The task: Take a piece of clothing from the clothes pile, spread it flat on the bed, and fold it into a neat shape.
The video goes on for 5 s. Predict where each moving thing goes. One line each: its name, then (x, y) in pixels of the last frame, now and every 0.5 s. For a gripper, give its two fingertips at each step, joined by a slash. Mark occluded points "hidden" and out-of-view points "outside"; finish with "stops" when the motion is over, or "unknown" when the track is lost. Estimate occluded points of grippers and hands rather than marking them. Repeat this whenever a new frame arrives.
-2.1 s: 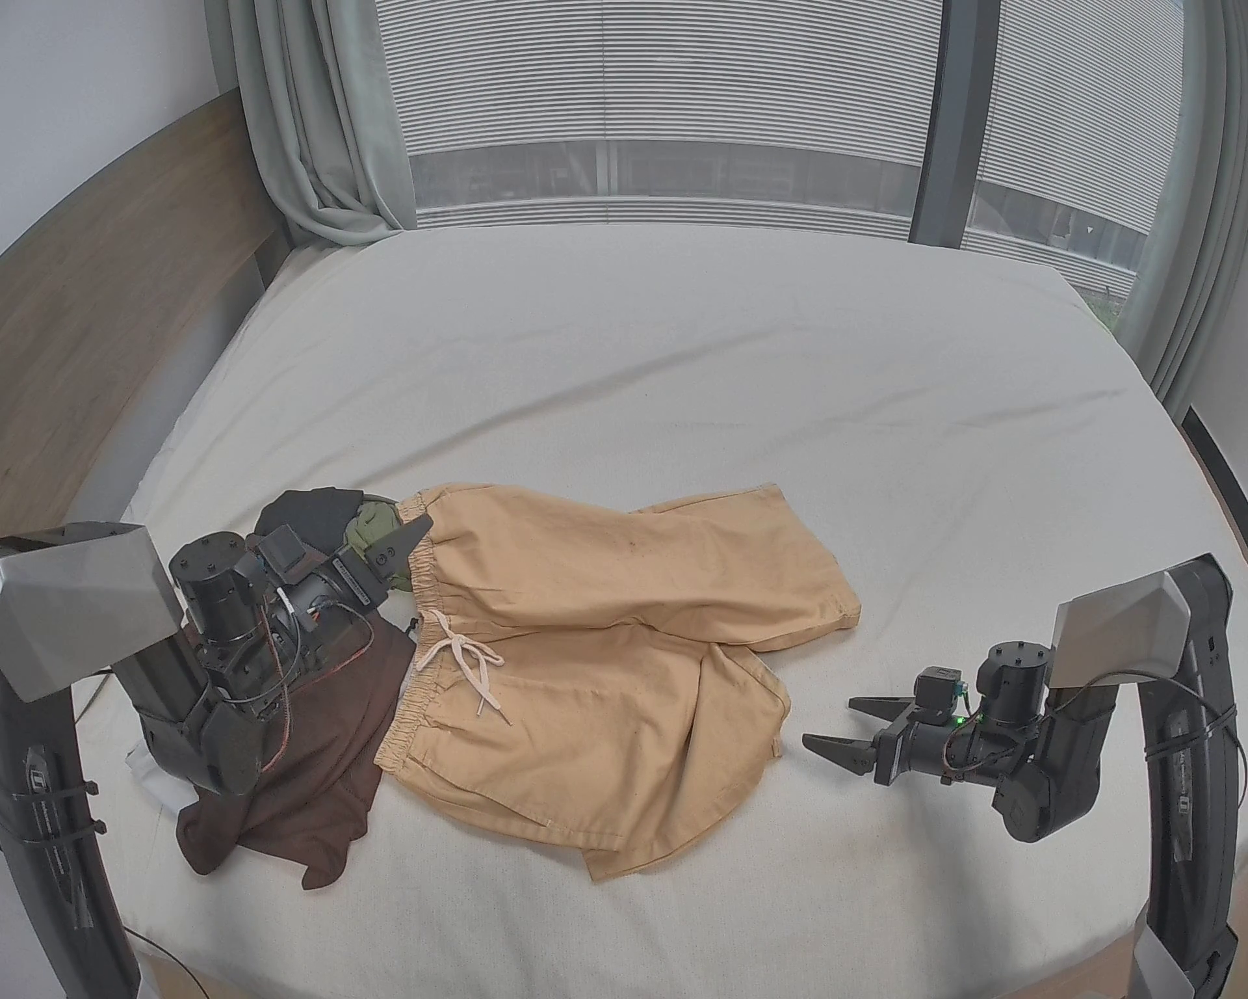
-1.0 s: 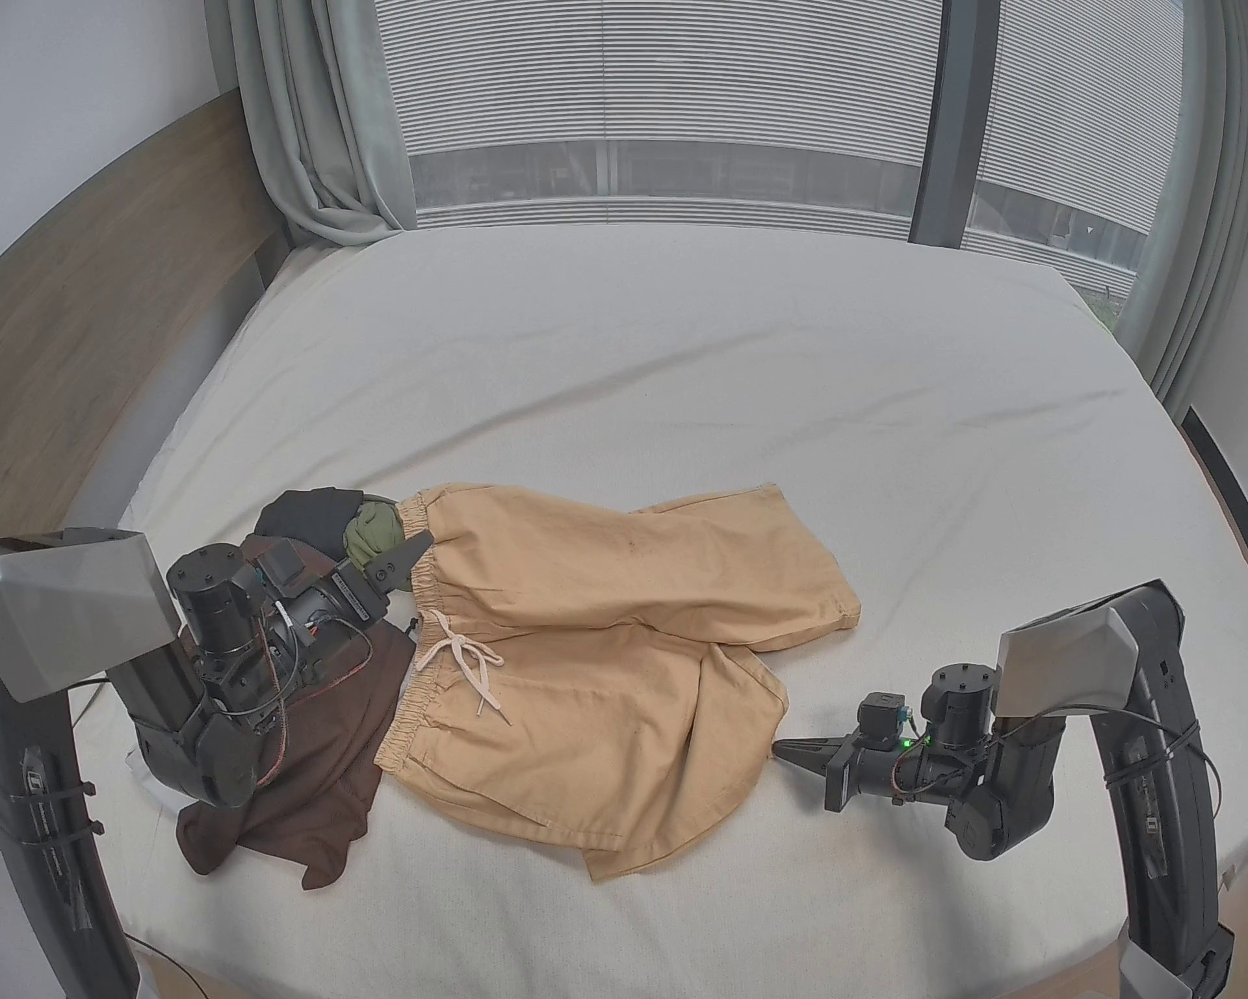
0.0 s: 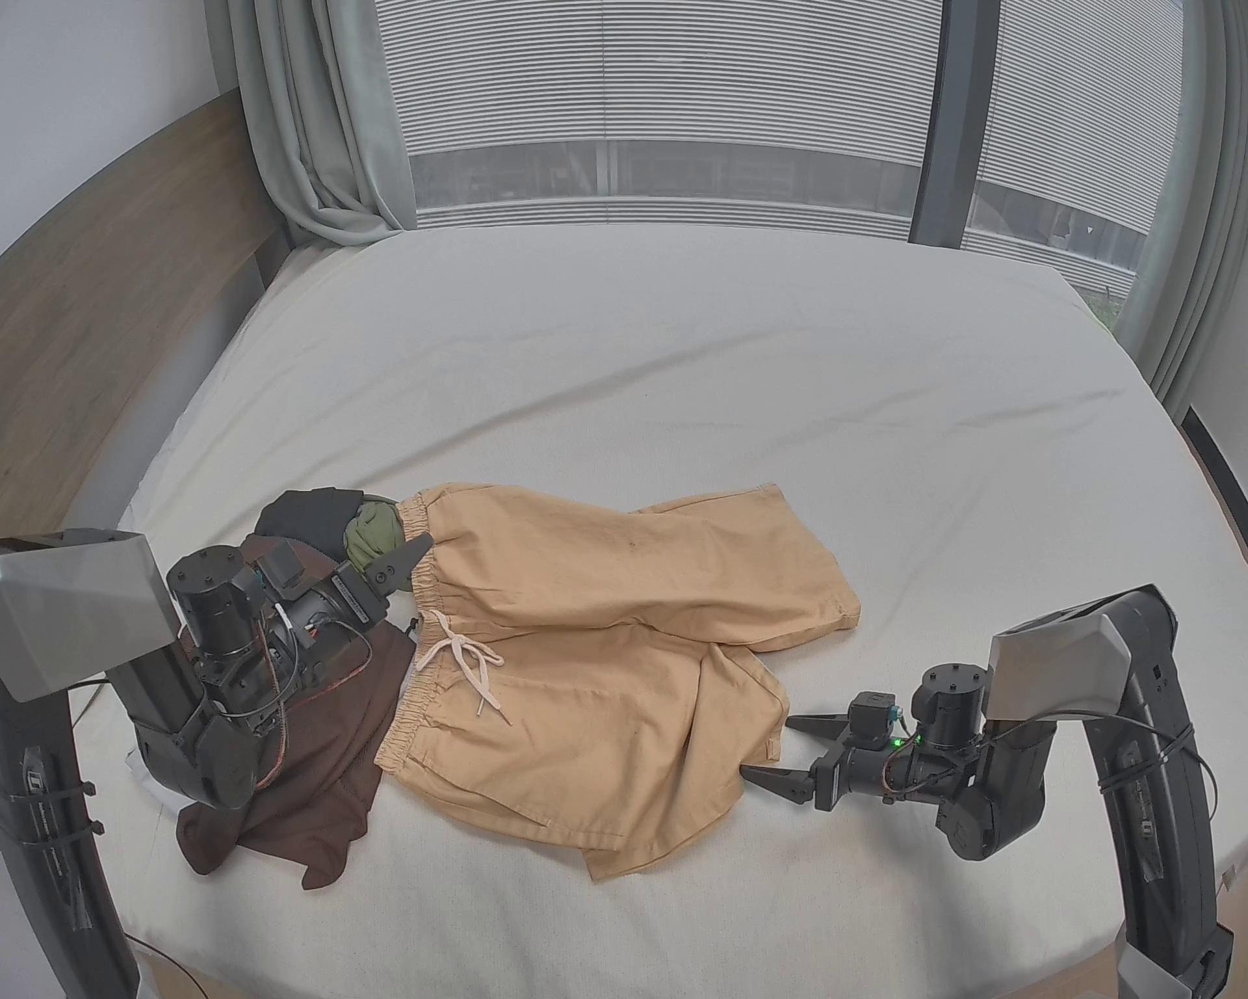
robot's left gripper: (378, 573)/(427, 539) (378, 574)/(427, 540) (378, 578)/(427, 544) (378, 579)/(427, 546) (378, 582)/(428, 548) (378, 586)/(428, 553) (382, 598)/(432, 567) (384, 614)/(434, 586) (378, 672)/(426, 644) (370, 720)/(420, 696) (373, 754)/(425, 733)
robot's right gripper: (744, 764)/(790, 719) (738, 769)/(777, 730) (779, 741)/(781, 739) (842, 718)/(845, 716) (859, 683)/(861, 681) (856, 636)/(859, 635) (844, 655)/(891, 633) (861, 695)/(909, 663) (857, 738)/(900, 704) stops

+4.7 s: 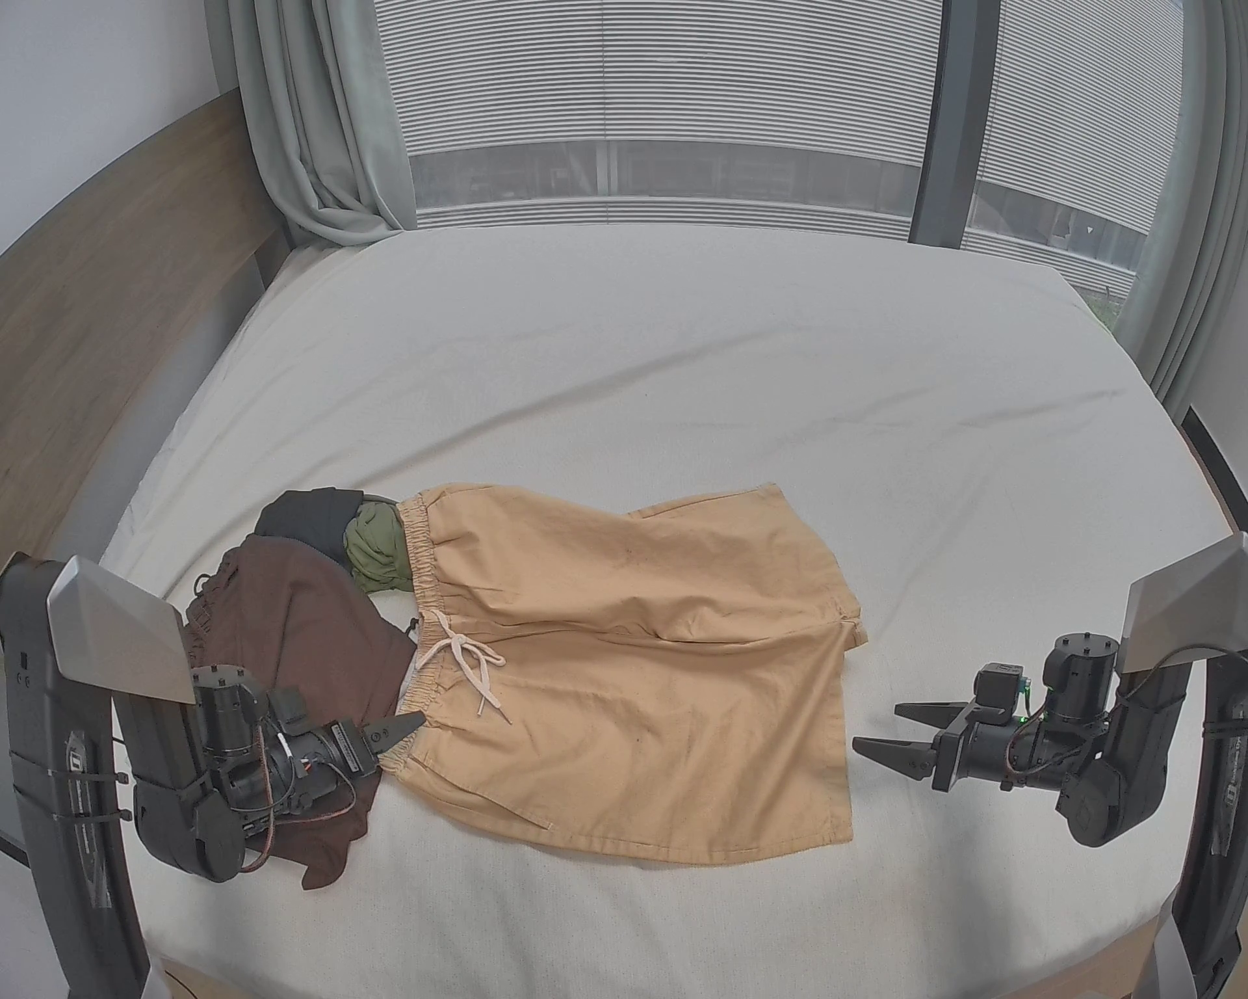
tan drawstring shorts: (628, 671) (628, 671) (628, 671) (628, 671) (628, 671) (628, 671) (628, 671) (631, 673) (649, 681) (658, 696) (661, 708)
robot's left gripper: (368, 736)/(421, 715) (378, 763)/(430, 743) (391, 754)/(421, 742) (404, 750)/(408, 748) (404, 749)/(409, 748) (405, 749)/(409, 748) (405, 749)/(409, 748) (405, 750)/(409, 749) (431, 780)/(436, 778) (420, 808)/(425, 807) (413, 835)/(418, 835)
robot's right gripper: (857, 738)/(899, 705) (859, 738)/(901, 706) (858, 740)/(901, 708) (856, 784)/(899, 750) (849, 835)/(890, 804) (808, 847)/(853, 819) (798, 843)/(834, 823) (820, 831)/(823, 829) (860, 829)/(862, 828) (886, 843)/(889, 842) (894, 855)/(896, 853)

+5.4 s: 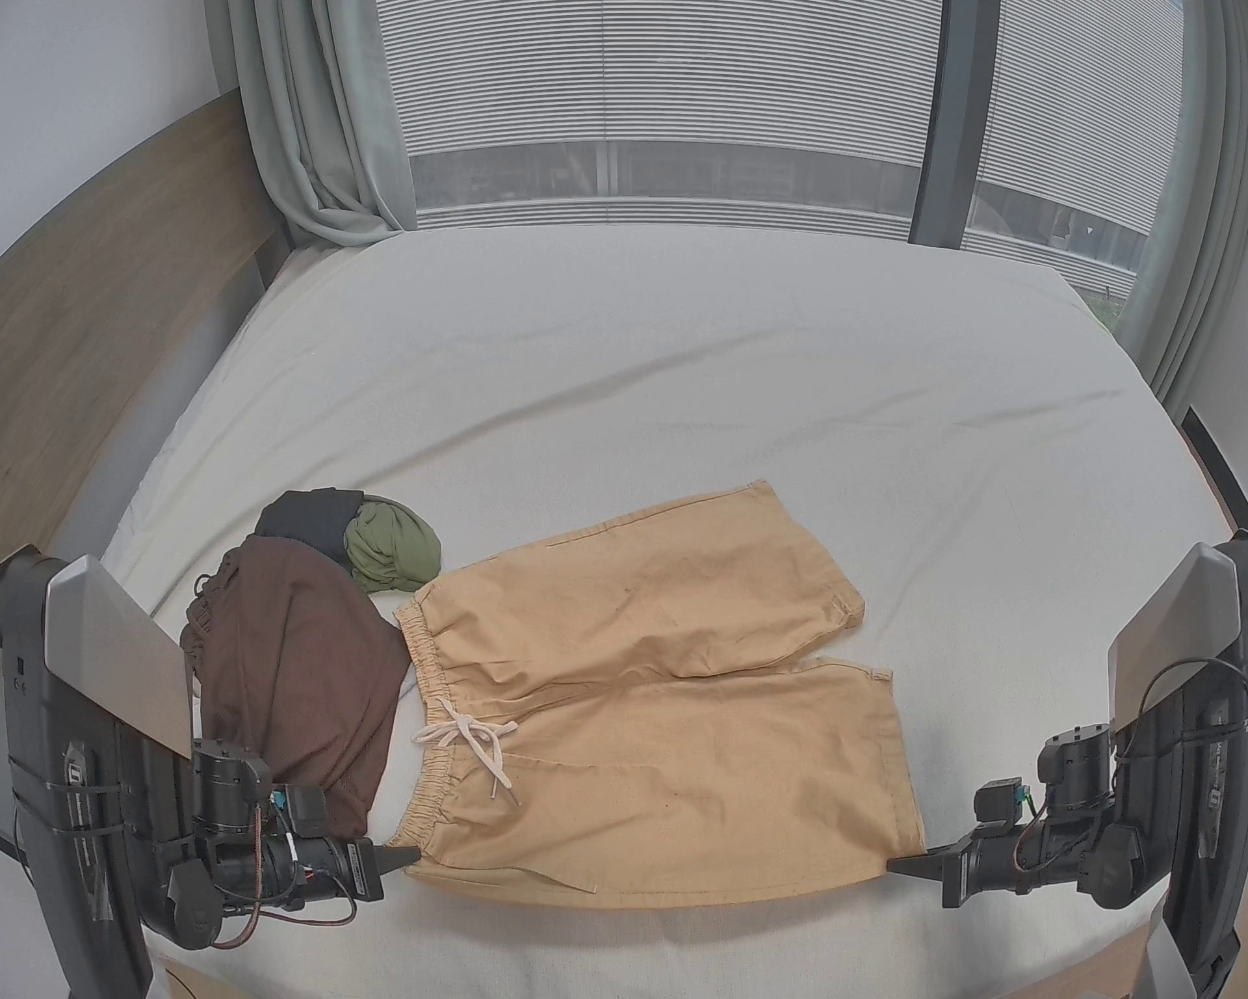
tan drawstring shorts: (661, 714) (663, 728) (660, 715) (658, 703) (655, 691) (659, 674) (663, 658) (667, 642) (666, 627) (659, 613) (649, 608)
robot's left gripper: (410, 851)/(416, 852) (411, 874)/(417, 875) (424, 858)/(429, 859) (429, 818)/(434, 819) (427, 777)/(431, 776) (422, 747)/(427, 745) (431, 722)/(435, 720) (428, 696)/(432, 694) (411, 661)/(414, 658) (409, 648)/(413, 644) (401, 634)/(404, 630)
robot's right gripper: (892, 860)/(894, 858) (900, 893)/(903, 892) (901, 851)/(904, 849) (898, 807)/(901, 805) (882, 764)/(885, 763) (879, 694)/(881, 693) (876, 637)/(879, 637) (867, 579)/(870, 579) (852, 527)/(854, 527) (832, 467)/(835, 468) (806, 464)/(809, 464)

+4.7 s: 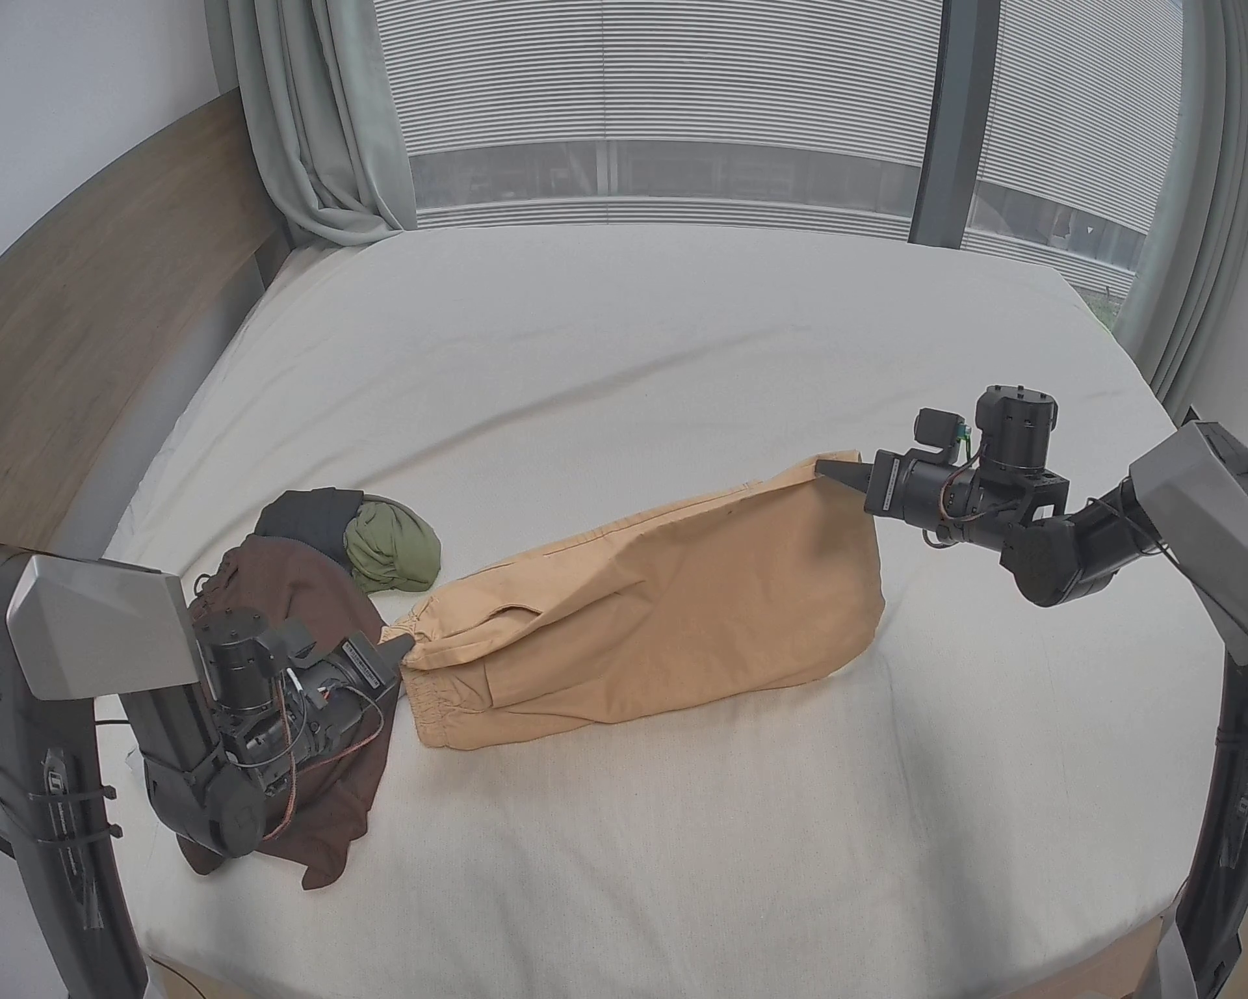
tan drawstring shorts: (655, 609) (645, 608) (636, 607) stops
robot's left gripper: (406, 642)/(409, 638) (398, 633)/(402, 629) (388, 628)/(391, 624) (391, 632)/(395, 628) (373, 641)/(413, 591) (379, 636)/(421, 586) (377, 606)/(429, 569) (359, 605)/(420, 587) (357, 612)/(417, 593) stops
robot's right gripper: (821, 463)/(824, 464) (798, 461)/(801, 462) (785, 458)/(788, 458) (783, 462)/(787, 463) (761, 464)/(814, 472) (767, 515)/(824, 515) (796, 510)/(847, 513) (805, 597)/(849, 604) (786, 647)/(831, 656) (768, 649)/(816, 660) (735, 651)/(784, 664)

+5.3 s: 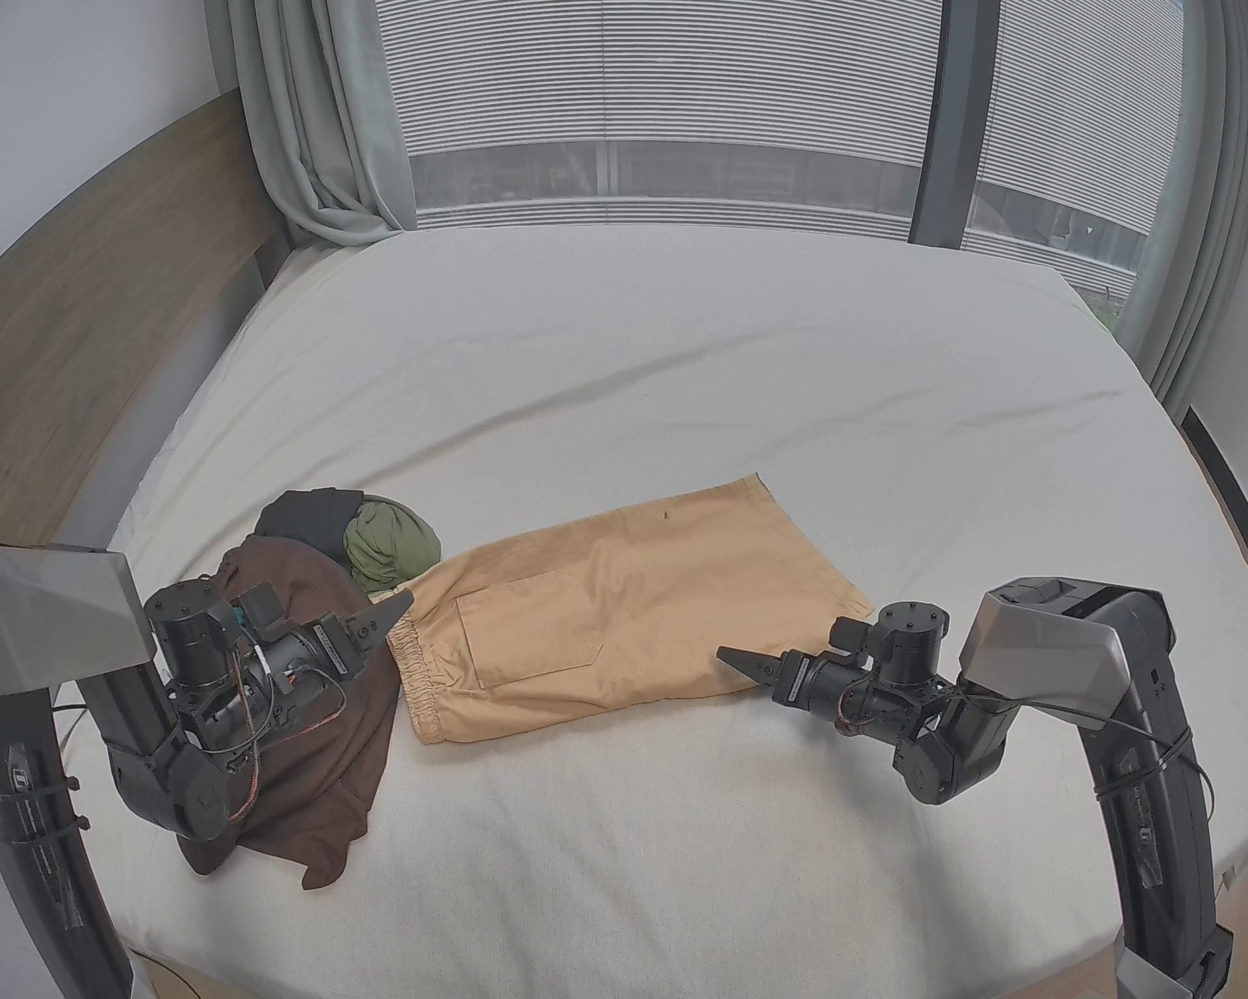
tan drawstring shorts: (630, 613) (630, 613) (644, 629) (659, 646) (675, 661) (699, 690) (725, 728) (731, 739) stops
robot's left gripper: (349, 616)/(407, 595) (350, 616)/(408, 595) (349, 618)/(407, 597) (349, 617)/(406, 596) (351, 617)/(409, 596) (351, 618)/(410, 597) (357, 628)/(415, 608) (370, 638)/(428, 622) (400, 659)/(451, 655) (433, 731)/(482, 735) (464, 774)/(514, 778)
robot's right gripper: (723, 650)/(772, 663) (737, 650)/(759, 657) (757, 673)/(759, 674) (779, 694)/(781, 695) (804, 719)/(808, 719) (828, 755)/(831, 755) (861, 812)/(864, 811) (850, 815)/(888, 809) (830, 870)/(891, 850) (820, 852)/(875, 823) (846, 819)/(899, 795)

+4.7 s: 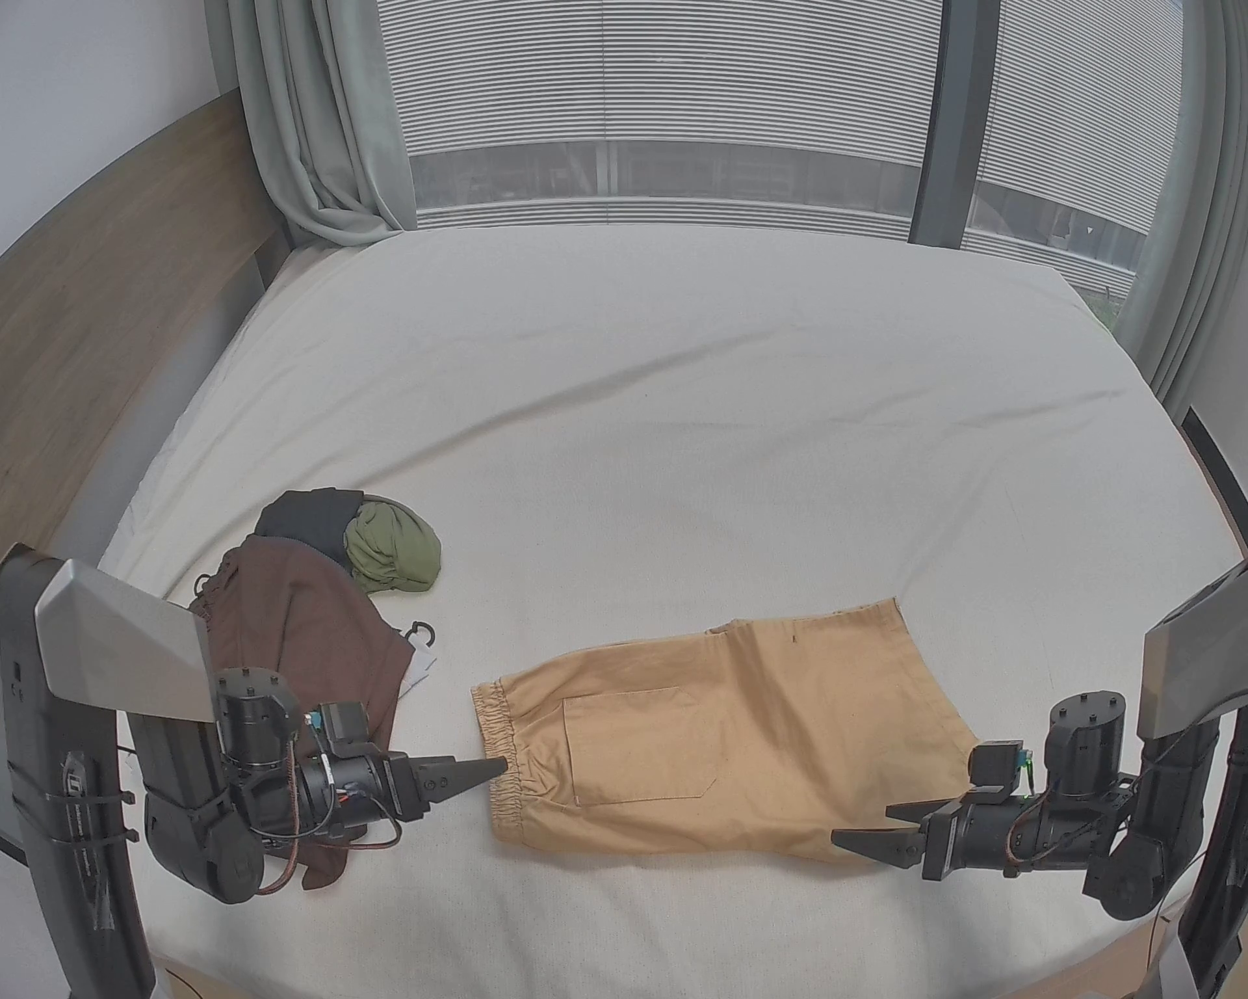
tan drawstring shorts: (733, 743) (733, 743) (733, 743) (733, 743) (732, 743) (721, 743) (692, 748) (663, 754) (650, 757) (662, 756) (671, 755)
robot's left gripper: (452, 756)/(501, 761) (467, 779)/(517, 784) (478, 780)/(532, 784) (506, 773)/(561, 777) (512, 770)/(564, 773) (515, 766)/(523, 766) (486, 765)/(493, 765) (446, 765)/(452, 764) (409, 764)/(415, 764) (441, 753)/(447, 752) (535, 712)/(540, 712)
robot's right gripper: (834, 834)/(889, 808) (847, 817)/(899, 794) (849, 812)/(901, 789) (848, 808)/(901, 785) (847, 806)/(900, 783) (858, 788)/(910, 770) stops

